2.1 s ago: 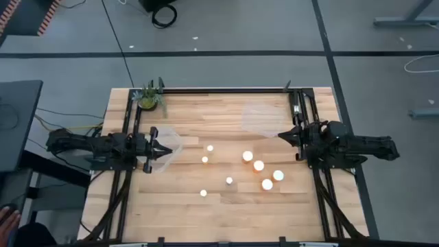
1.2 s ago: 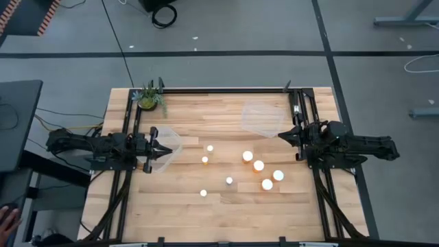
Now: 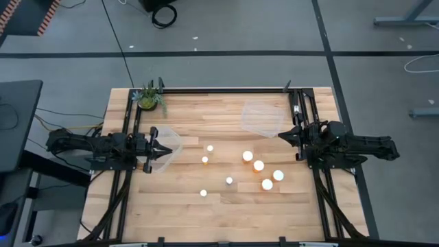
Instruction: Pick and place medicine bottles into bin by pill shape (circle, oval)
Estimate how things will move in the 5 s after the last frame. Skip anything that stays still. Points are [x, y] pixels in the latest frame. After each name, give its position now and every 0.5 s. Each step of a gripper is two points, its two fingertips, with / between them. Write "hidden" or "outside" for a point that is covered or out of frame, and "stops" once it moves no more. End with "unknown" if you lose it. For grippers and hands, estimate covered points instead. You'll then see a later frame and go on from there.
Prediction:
robot's right gripper: [278, 135]/[278, 135] [279, 130]/[279, 130] [282, 125]/[282, 125] [280, 118]/[280, 118] [271, 125]/[271, 125] [259, 138]/[259, 137] [252, 150]/[254, 143] [252, 155]/[255, 145] [248, 165]/[250, 151] stops

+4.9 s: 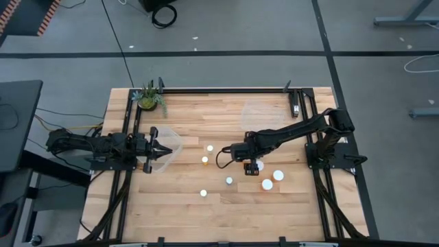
large orange pill bottle with white cap: [247, 157] [247, 157] [247, 157] hidden hidden hidden hidden [273, 117] [272, 118] hidden hidden
robot's right gripper: [247, 164]/[247, 150] [246, 165]/[247, 152] [246, 163]/[246, 154] [247, 159]/[248, 150] [252, 138]/[254, 130] [258, 124]/[261, 115] [262, 117]/[266, 110] [270, 121]/[275, 115] [270, 120]/[275, 112] [258, 120]/[263, 111] [249, 139]/[252, 129]

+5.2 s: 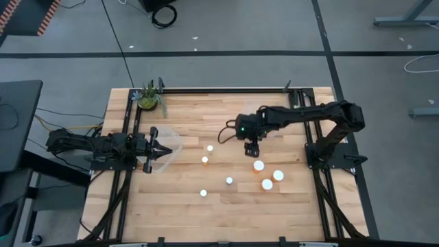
large orange pill bottle with white cap: [258, 167] [258, 167] [258, 167] hidden hidden hidden hidden hidden hidden hidden [255, 111]
robot's right gripper: [246, 148]/[248, 137] [248, 166]/[249, 155] [250, 172]/[250, 159] [254, 173]/[255, 160] [255, 170]/[256, 162] [254, 162]/[255, 153] [252, 139]/[253, 130] [252, 118]/[254, 110] [250, 115]/[252, 107] [251, 115]/[254, 107] [250, 113]/[253, 104]

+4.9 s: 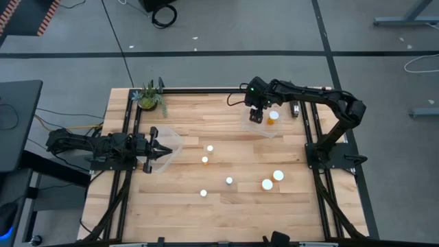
robot's right gripper: [251, 113]/[254, 104] [241, 127]/[243, 117] [247, 170]/[246, 159] [256, 189]/[255, 175] [260, 194]/[258, 179] [268, 192]/[266, 178] [265, 188]/[263, 178] [261, 158]/[260, 148] [267, 135]/[267, 126] [270, 130]/[271, 122] [269, 131]/[272, 122]

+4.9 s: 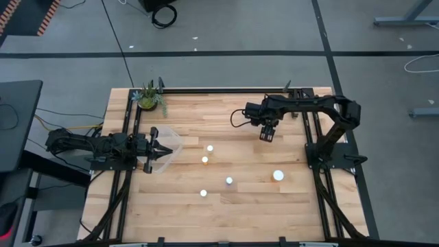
large orange pill bottle with white cap: [277, 176] [277, 176] [277, 176] [277, 176] [277, 176] [277, 176] [277, 176] hidden hidden hidden [253, 126]
robot's right gripper: [269, 131]/[272, 123] [269, 132]/[273, 123] [271, 129]/[274, 119] [259, 158]/[261, 148] [264, 177]/[267, 166] [270, 175]/[275, 165] [277, 179]/[283, 171] [277, 181]/[283, 174] [271, 171]/[277, 163] [260, 149]/[265, 141] [254, 129]/[259, 121]

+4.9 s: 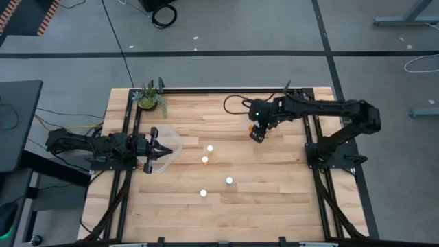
robot's right gripper: [254, 132]/[259, 124] [252, 127]/[257, 120] [251, 125]/[256, 118] [250, 127]/[255, 120] [250, 128]/[255, 121] [256, 120]/[261, 112] [261, 132]/[266, 124] [268, 142]/[269, 132] [270, 149]/[269, 140] [270, 154]/[269, 146] [270, 154]/[269, 146]

